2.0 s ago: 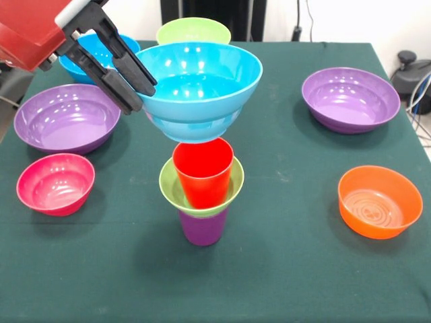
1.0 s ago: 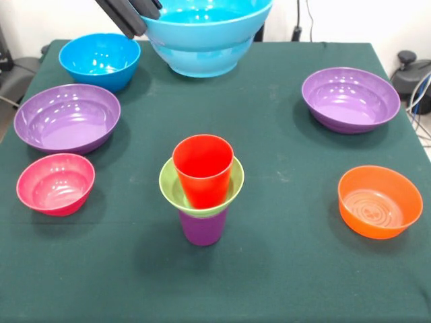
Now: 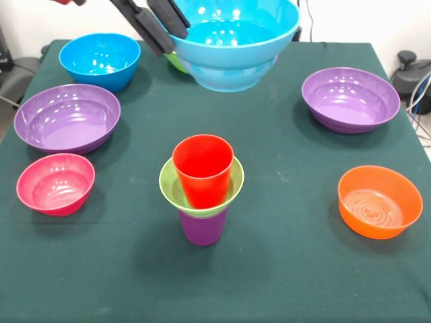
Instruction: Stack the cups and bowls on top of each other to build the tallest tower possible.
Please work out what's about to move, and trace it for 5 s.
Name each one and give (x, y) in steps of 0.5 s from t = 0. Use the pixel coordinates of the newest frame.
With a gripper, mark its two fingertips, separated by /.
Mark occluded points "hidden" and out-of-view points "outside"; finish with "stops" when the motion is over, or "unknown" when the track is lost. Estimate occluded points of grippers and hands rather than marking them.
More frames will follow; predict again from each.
light blue ridged bowl: (229, 34) (228, 44) (208, 63) (191, 79) (187, 88) (191, 90) (202, 96) (213, 94) (216, 93) (212, 96) (209, 99)
gripper: (181, 34)/(181, 34) (189, 38)/(189, 38) (158, 63)/(158, 63) (136, 86)/(136, 86) (133, 93)/(133, 93) (141, 98)/(141, 98) (154, 107)/(154, 107) (162, 103)/(162, 103) (162, 102)/(162, 102) (158, 105)/(158, 105) (157, 107)/(157, 107)

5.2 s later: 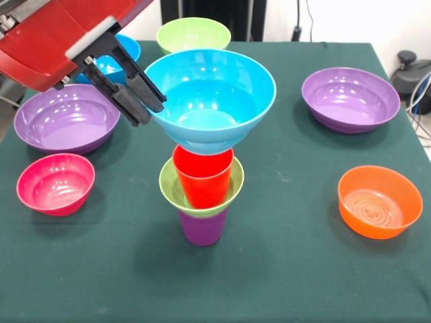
light blue ridged bowl: (209, 100) (211, 109) (211, 120) (209, 123) (207, 124) (206, 125) (200, 125) (186, 118) (173, 110) (175, 110) (185, 113)
gripper: (157, 109)/(157, 109) (161, 121)/(161, 121) (164, 135)/(164, 135) (161, 137)/(161, 137) (160, 139)/(160, 139) (158, 140)/(158, 140) (152, 139)/(152, 139) (133, 130)/(133, 130) (122, 119)/(122, 119) (128, 120)/(128, 120) (142, 126)/(142, 126)

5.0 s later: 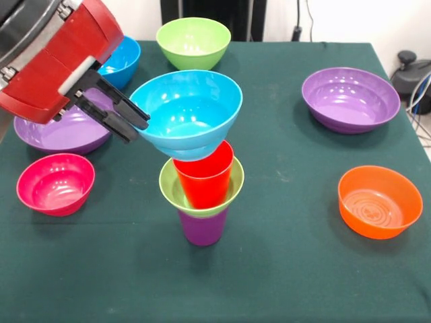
light blue ridged bowl: (186, 114) (195, 119) (208, 123) (207, 129) (197, 134) (185, 124) (190, 125) (197, 127) (194, 124) (187, 121) (192, 121)
gripper: (142, 126)/(142, 126) (151, 132)/(151, 132) (176, 139)/(176, 139) (167, 150)/(167, 150) (157, 148)/(157, 148) (145, 135)/(145, 135) (149, 133)/(149, 133) (160, 135)/(160, 135) (157, 132)/(157, 132) (149, 132)/(149, 132) (158, 132)/(158, 132)

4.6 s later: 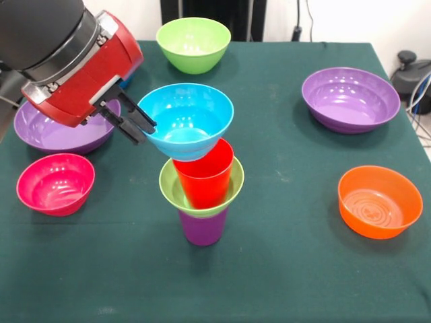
light blue ridged bowl: (186, 120) (193, 121) (198, 121) (195, 118) (195, 117) (196, 119) (206, 120) (220, 127) (225, 131) (222, 134) (218, 136)
gripper: (151, 131)/(151, 131) (160, 131)/(160, 131) (165, 130)/(165, 130) (160, 128)/(160, 128) (160, 127)/(160, 127) (158, 130)/(158, 130) (175, 133)/(175, 133) (189, 138)/(189, 138) (192, 142)/(192, 142) (188, 143)/(188, 143) (181, 145)/(181, 145)

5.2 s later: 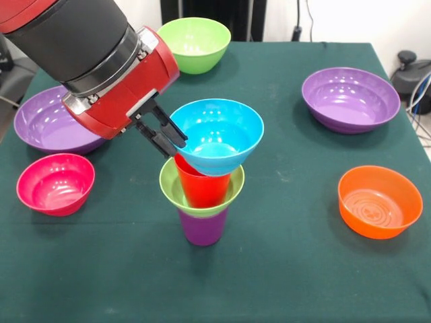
light blue ridged bowl: (216, 137) (210, 134) (206, 132) (205, 131) (204, 133) stops
gripper: (181, 145)/(181, 145) (176, 144)/(176, 144) (171, 143)/(171, 143) (171, 143)/(171, 143) (177, 138)/(167, 147) (186, 131)/(159, 155) (183, 136)/(156, 160) (182, 126)/(151, 153) (186, 54)/(150, 86) outside/(105, 32) outside/(78, 25)

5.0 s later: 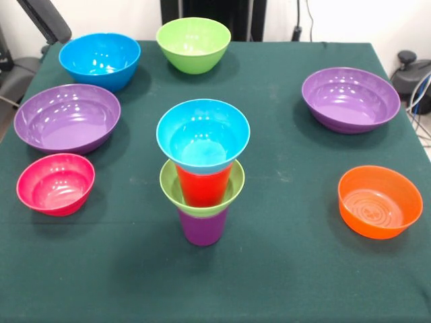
gripper: outside/(78, 25) outside/(95, 32) (228, 14)/(166, 48) (285, 31)/(216, 64) (300, 34)/(228, 68) (305, 51)/(231, 85) (325, 101)/(250, 133) (350, 146)/(275, 174) (371, 176)/(305, 201) (377, 206)/(325, 225) (354, 209)/(312, 225)

